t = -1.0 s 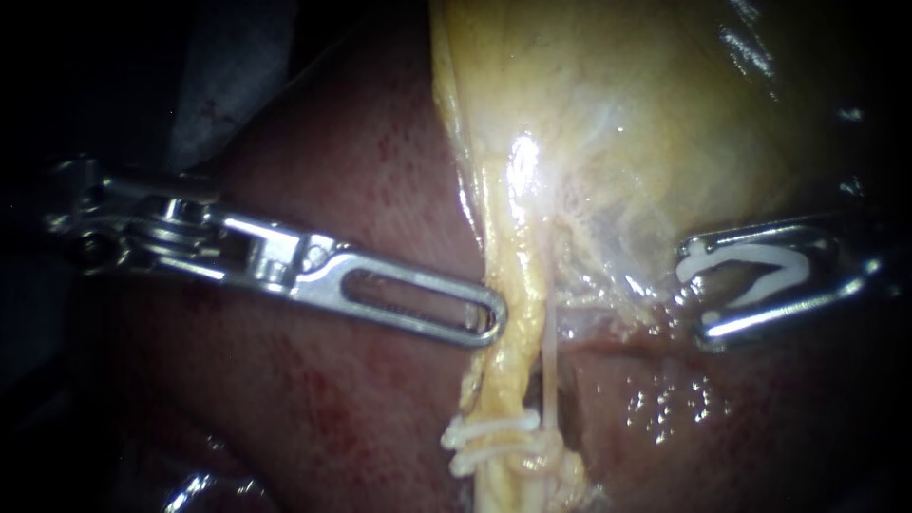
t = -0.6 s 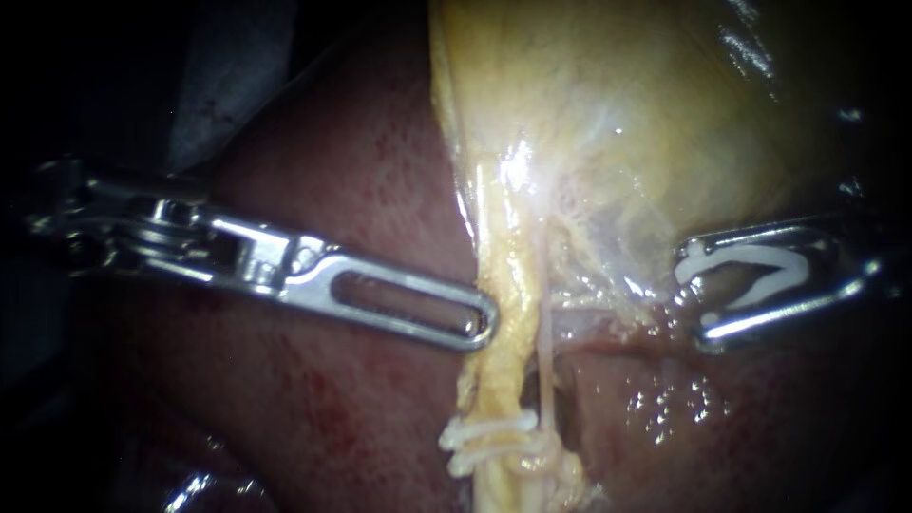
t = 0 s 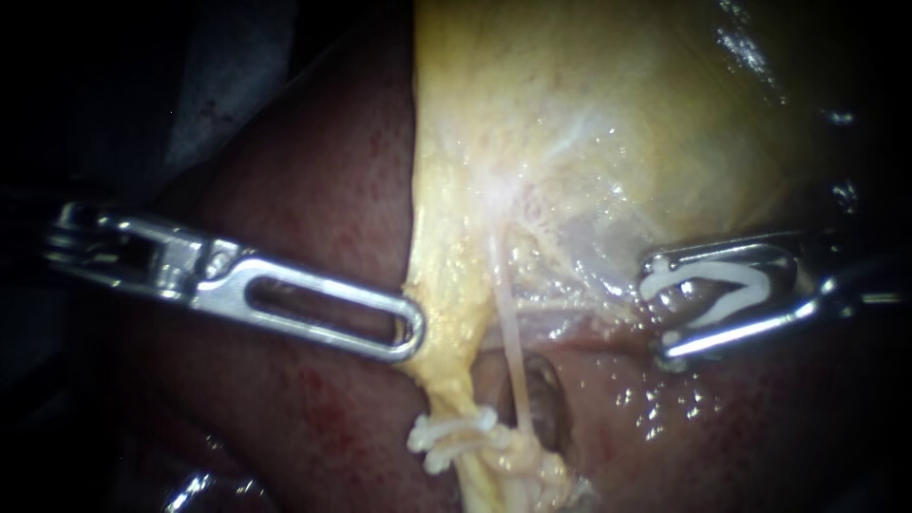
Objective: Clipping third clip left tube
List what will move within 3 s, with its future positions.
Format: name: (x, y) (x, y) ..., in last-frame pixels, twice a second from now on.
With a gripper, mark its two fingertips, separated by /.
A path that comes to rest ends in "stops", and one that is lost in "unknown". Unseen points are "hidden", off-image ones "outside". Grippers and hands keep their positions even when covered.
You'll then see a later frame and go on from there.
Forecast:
white surgical clip: (705, 299) (584, 369) (523, 393) (475, 394) (452, 391) (445, 385) (440, 382)
right gripper: (646, 264)/(663, 359) (532, 331)/(533, 425) (479, 362)/(473, 446) (428, 373)/(426, 453) (403, 378)/(402, 440) (394, 380)/(393, 415) (389, 380)/(388, 399)

